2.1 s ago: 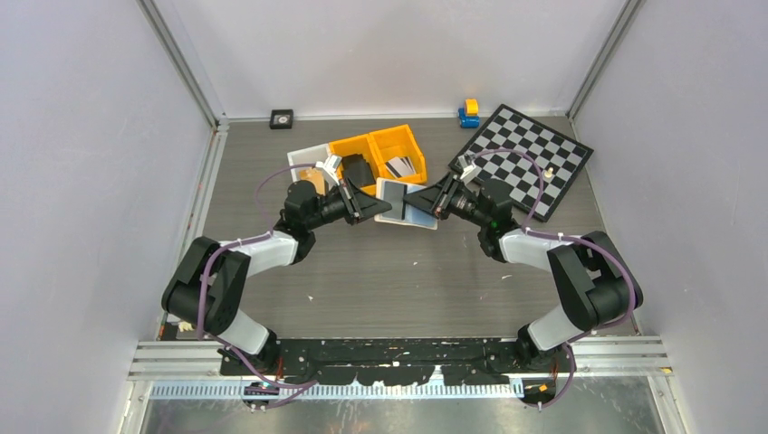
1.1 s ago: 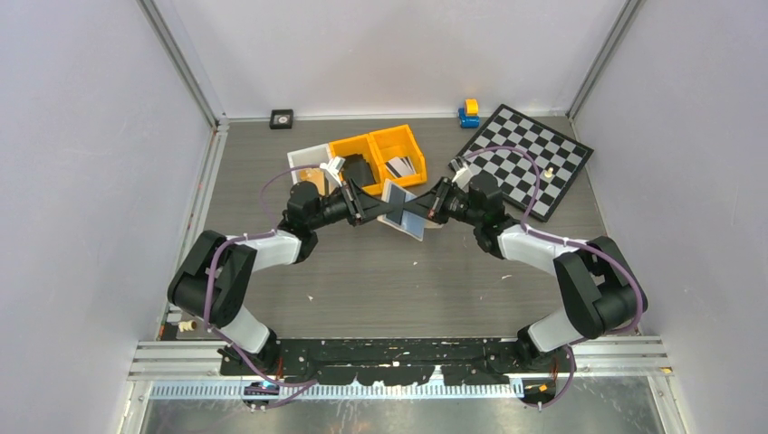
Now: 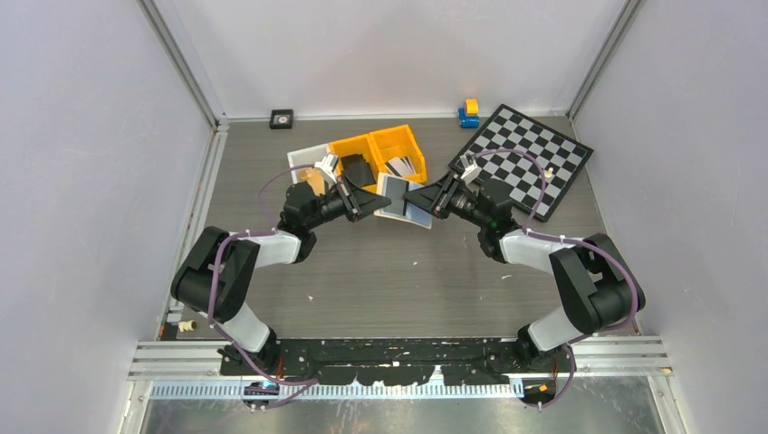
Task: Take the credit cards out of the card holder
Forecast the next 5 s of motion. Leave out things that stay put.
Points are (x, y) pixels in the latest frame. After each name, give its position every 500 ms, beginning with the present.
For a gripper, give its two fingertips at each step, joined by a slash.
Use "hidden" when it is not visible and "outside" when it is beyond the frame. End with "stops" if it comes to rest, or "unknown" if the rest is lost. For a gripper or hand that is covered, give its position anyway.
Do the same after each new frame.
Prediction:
robot's right gripper: (404, 195)/(407, 198) (407, 196)/(410, 199) (406, 194)/(407, 195) (407, 198)/(407, 198) (407, 201)/(407, 201) (409, 197)/(411, 200) (412, 197)/(415, 200) (417, 198)/(429, 205) (410, 204)/(425, 211) (417, 200)/(434, 205) (405, 208)/(421, 215)

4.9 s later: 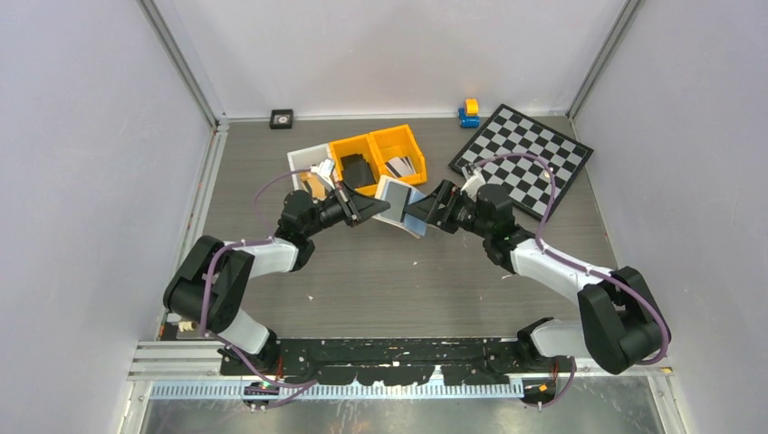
card holder with blue sleeves: (401, 206) (394, 199) (388, 192) (390, 192) (393, 192) (400, 192) (400, 194) (400, 196) (397, 196) (390, 201) (391, 204)
first black credit card: (395, 201) (386, 195) (378, 188) (380, 189) (382, 189) (388, 189) (388, 192) (388, 194) (385, 194) (378, 202) (379, 205)
robot's left gripper: (389, 205)/(389, 205) (378, 200)/(378, 199) (371, 192)/(371, 191) (376, 193)/(376, 193) stops
robot's right gripper: (406, 209)/(422, 216) (417, 199)/(432, 206) (408, 200)/(419, 209) (402, 200)/(410, 208) (395, 205)/(404, 213) (398, 205)/(407, 212) (415, 200)/(424, 206) (415, 206)/(419, 208) (413, 207)/(413, 207) (407, 207)/(407, 207) (407, 212)/(407, 212)

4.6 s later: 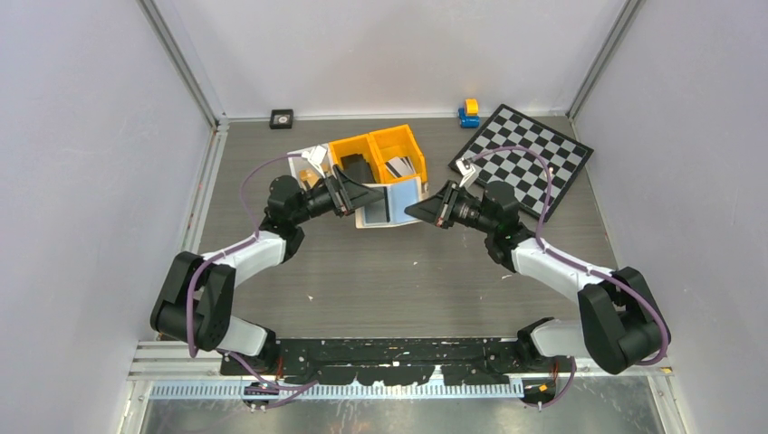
card holder with blue sleeves: (389, 203) (391, 204) (392, 204) (392, 204) (394, 203) (395, 203) (396, 201) (397, 204) (397, 211) stops
robot's right gripper: (407, 210)/(407, 210) (407, 212)/(407, 212) (408, 208)/(414, 210) (399, 208)/(410, 212) (396, 209)/(403, 212) (393, 213)/(399, 215) (400, 210)/(402, 210) (413, 201)/(422, 205) (435, 195)/(445, 197) (402, 214)/(408, 215) (400, 216)/(401, 216)

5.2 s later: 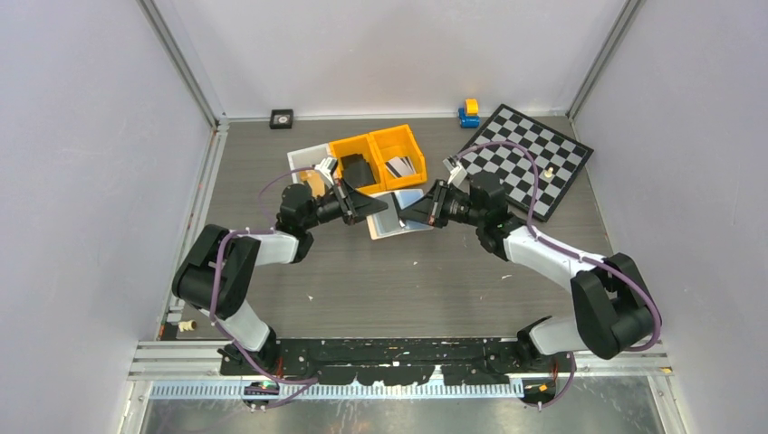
card holder with blue sleeves: (398, 213) (394, 211) (387, 224) (380, 236) (378, 237) (380, 236) (385, 240) (386, 240) (386, 241) (392, 246) (395, 245)
first black credit card: (389, 213) (414, 197) (391, 178) (367, 160) (359, 167) stops
robot's left gripper: (388, 206)/(388, 205) (384, 203)/(385, 202) (365, 200)/(366, 199) (368, 230)/(369, 229) (366, 229)/(368, 228) (368, 228)/(370, 227) (373, 232)/(375, 232) (374, 232)/(376, 231) (375, 232)/(378, 231) stops
robot's right gripper: (400, 215)/(400, 215) (423, 201)/(423, 201) (414, 183)/(414, 183) (373, 160)/(373, 160) (356, 164)/(361, 165) (389, 181)/(404, 182) (415, 216)/(442, 221) (407, 214)/(432, 218) (382, 239)/(402, 240) (381, 236)/(389, 237) (399, 230)/(399, 230)

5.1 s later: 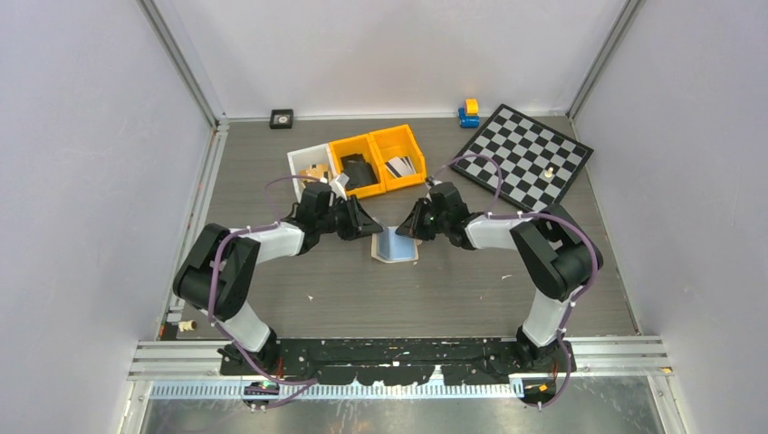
robot's right gripper: (398, 232)/(398, 232) (394, 235)/(394, 235) (393, 236)/(393, 236) (396, 236)/(397, 236) (398, 239)/(398, 239) (395, 239)/(395, 239) (406, 237)/(406, 237) (409, 225)/(416, 227) (406, 241)/(406, 241) stops

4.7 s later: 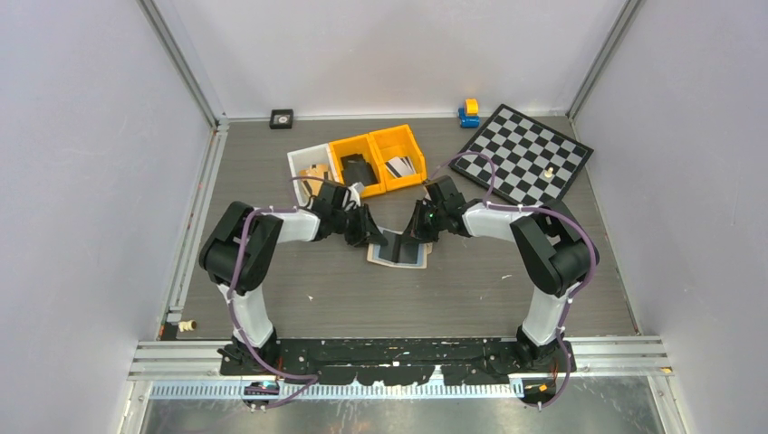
card holder with blue sleeves: (397, 248) (395, 237) (393, 227) (394, 219) (391, 214) (383, 216) (376, 226) (386, 234) (395, 241) (394, 239) (394, 233)
second black credit card: (388, 246) (386, 235) (386, 224) (386, 216) (394, 210) (405, 206) (400, 183) (379, 173) (362, 167) (359, 173) (359, 173)
robot's left gripper: (384, 244)/(387, 243) (385, 238)/(386, 238) (383, 220)/(383, 219) (384, 214)/(384, 213) (380, 211)/(381, 210) (371, 212)/(371, 210) (364, 224)/(365, 223) (374, 235)/(375, 234) (379, 239)/(381, 238) (380, 236)/(382, 235) (382, 225)/(383, 224)
robot's right gripper: (401, 241)/(401, 241) (403, 229)/(408, 231) (395, 216)/(404, 221) (392, 214)/(395, 216) (398, 210)/(398, 210) (414, 204)/(414, 204) (406, 182)/(406, 182) (374, 171)/(374, 171) (362, 159)/(365, 160) (384, 178)/(408, 181) (410, 220)/(434, 224)

